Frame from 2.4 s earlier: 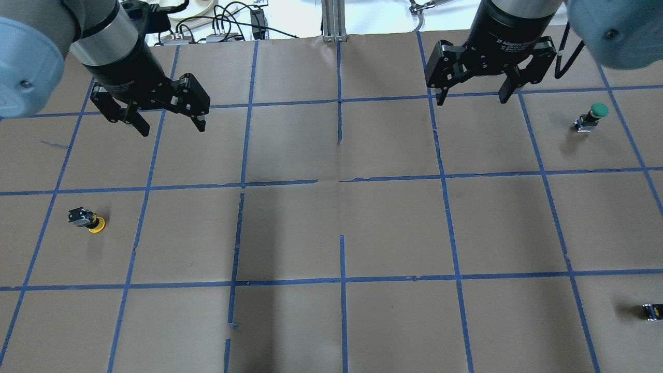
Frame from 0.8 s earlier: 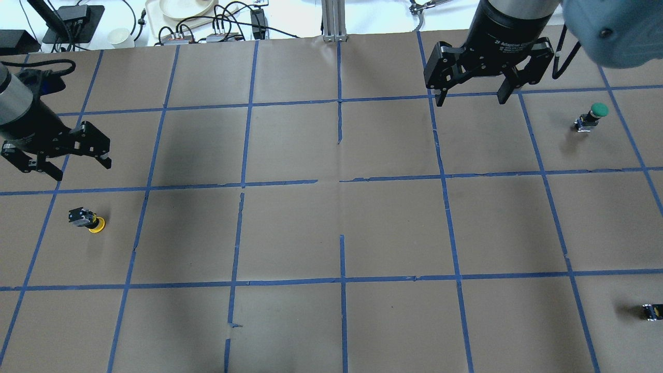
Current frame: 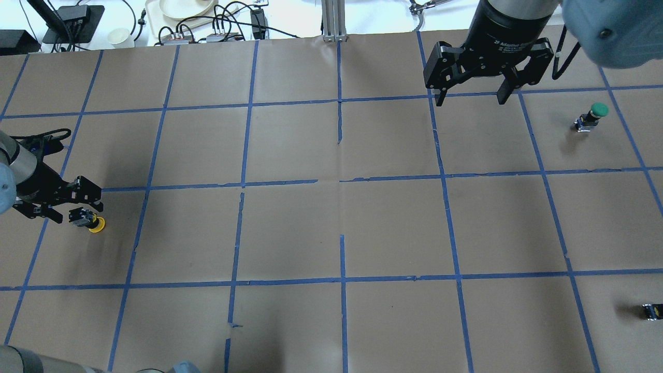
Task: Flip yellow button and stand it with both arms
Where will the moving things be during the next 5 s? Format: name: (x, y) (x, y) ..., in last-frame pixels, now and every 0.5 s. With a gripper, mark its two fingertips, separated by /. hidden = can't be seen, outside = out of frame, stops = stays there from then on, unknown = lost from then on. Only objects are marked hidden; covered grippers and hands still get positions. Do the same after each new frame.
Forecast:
yellow push button: (87, 220) (87, 220) (89, 216) (92, 212) (120, 181) (183, 155) (252, 110) (305, 81) (337, 67) (356, 62) (366, 61)
robot's left gripper: (62, 219)/(100, 208) (64, 221)/(100, 212) (71, 220)/(96, 214) (77, 212)/(93, 208) (101, 181)/(116, 175) (169, 155)/(181, 146) (251, 113)/(258, 100) (301, 83)/(303, 63) (328, 77)/(329, 56) (349, 75)/(349, 51) (354, 75)/(354, 52)
robot's right gripper: (440, 102)/(497, 101) (440, 102)/(498, 100) (440, 101)/(498, 100) (440, 102)/(498, 100) (440, 102)/(497, 101) (440, 101)/(497, 100) (469, 82)/(525, 89) (511, 51)/(554, 82) outside/(537, 51) outside/(471, 50) (419, 10)/(425, 75)

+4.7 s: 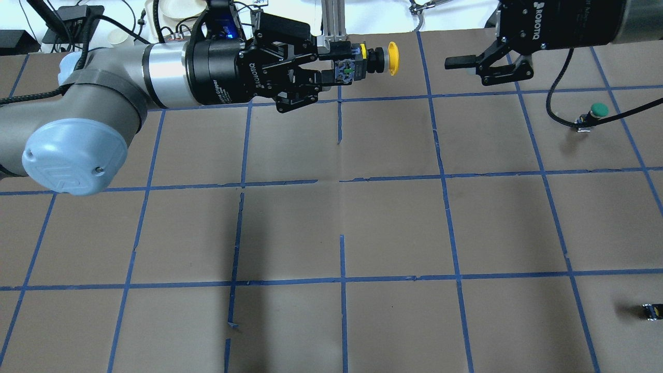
yellow push button: (365, 61) (366, 61) (367, 61) (367, 61) (368, 62) (374, 75) (400, 134) (470, 190) (533, 208) (587, 207) (618, 211)
robot's left gripper: (353, 75)/(353, 52) (354, 75)/(354, 52) (354, 75)/(354, 51) (354, 74)/(354, 50) (353, 77)/(353, 47) (342, 85)/(341, 26) (322, 87)/(325, 30) (291, 106)/(311, 67) (242, 107)/(274, 82) (174, 119)/(220, 102) (148, 130)/(201, 119)
robot's right gripper: outside/(443, 61) (402, 23)/(411, 85) (384, 24)/(393, 86) (379, 39)/(383, 68) (379, 42)/(384, 70) (382, 41)/(387, 70) (405, 112)/(419, 129) (474, 183)/(492, 181) (524, 203)/(539, 192) (583, 197)/(593, 183) (623, 195)/(640, 190)

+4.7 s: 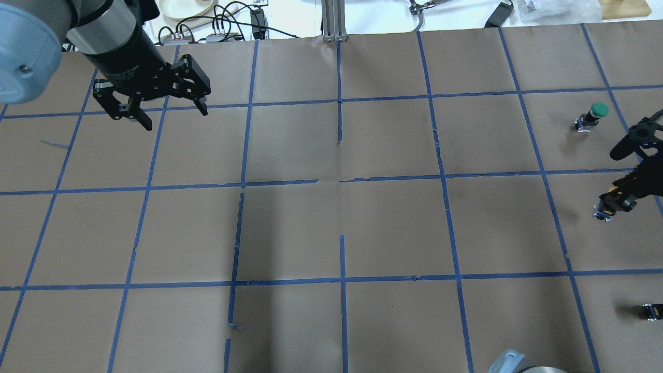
yellow push button: (612, 207) (623, 214) (634, 220) stops
robot's left gripper: (154, 126)/(204, 112) (148, 126)/(201, 117) (146, 123)/(199, 115) (143, 120)/(197, 112) stops
robot's right gripper: (604, 198)/(617, 186) (630, 197)/(650, 196) (635, 207)/(656, 210) (638, 204)/(662, 207) (637, 192)/outside (656, 156)/outside (651, 123)/outside (556, 108)/(618, 109) (460, 114)/(518, 113) (437, 111)/(493, 110) (435, 108)/(491, 107)

